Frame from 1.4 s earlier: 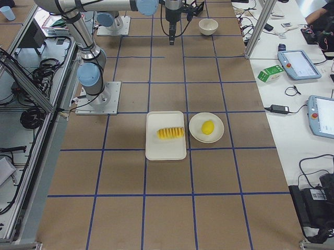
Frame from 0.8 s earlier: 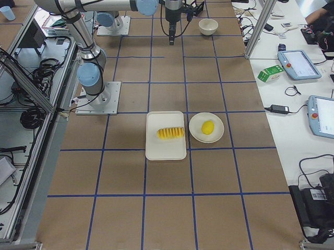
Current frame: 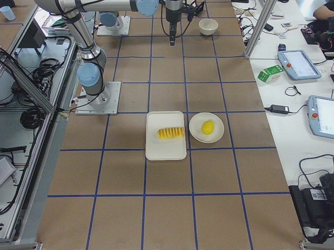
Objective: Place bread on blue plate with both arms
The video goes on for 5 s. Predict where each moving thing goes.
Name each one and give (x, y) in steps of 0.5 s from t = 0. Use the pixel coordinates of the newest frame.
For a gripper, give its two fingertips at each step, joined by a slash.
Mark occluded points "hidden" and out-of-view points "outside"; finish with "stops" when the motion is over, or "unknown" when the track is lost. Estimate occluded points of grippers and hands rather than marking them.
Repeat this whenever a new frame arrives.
ridged yellow bread: (171, 133) (171, 133) (171, 133) (171, 133) (171, 133) (171, 133) (171, 133) (171, 133) (173, 126) (177, 114) (182, 97)
robot's right gripper: (174, 35)/(173, 45) (176, 40)/(175, 51) (179, 69)/(176, 81) (180, 100)/(178, 114) (178, 120)/(176, 134) (174, 125)/(172, 139) (173, 128)/(172, 141) (172, 130)/(171, 138) (174, 129)/(174, 132) (180, 112)/(180, 114) (187, 87)/(187, 89)

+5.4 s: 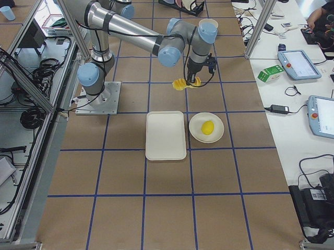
blue plate: (177, 1) (177, 1) (177, 1) (177, 1) (177, 1) (177, 1) (177, 1) (177, 1) (174, 2) (170, 3) (171, 16)
robot's left gripper: outside outside outside outside outside outside outside outside outside outside (168, 6)/(168, 6)

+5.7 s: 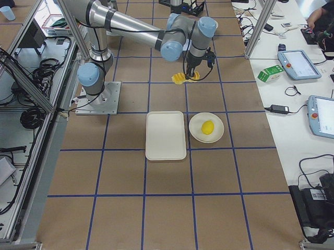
ridged yellow bread: (186, 78) (186, 70) (185, 63) (183, 53) (181, 51) (179, 50) (178, 52) (177, 53) stops
blue plate: (178, 45) (178, 49) (179, 53) stops
robot's left gripper: (176, 32)/(176, 32) (173, 43)/(173, 43) (176, 37)/(180, 39) (183, 4)/(186, 12) outside outside outside outside stops
robot's right gripper: (187, 77)/(187, 79) (187, 77)/(187, 78) (187, 65)/(187, 67) (184, 52)/(184, 53) (181, 48)/(181, 49) (180, 50)/(180, 51) (179, 51)/(178, 52) (178, 49)/(177, 55) (181, 45)/(179, 53) (187, 40)/(184, 49) (183, 37)/(182, 47)

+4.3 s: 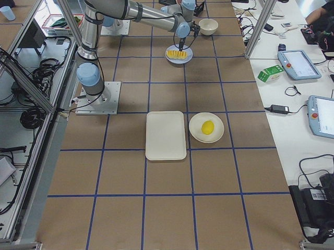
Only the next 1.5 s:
robot's right gripper: (185, 41)/(182, 50) (186, 38)/(185, 49) (180, 33)/(178, 44) (179, 38)/(177, 48)

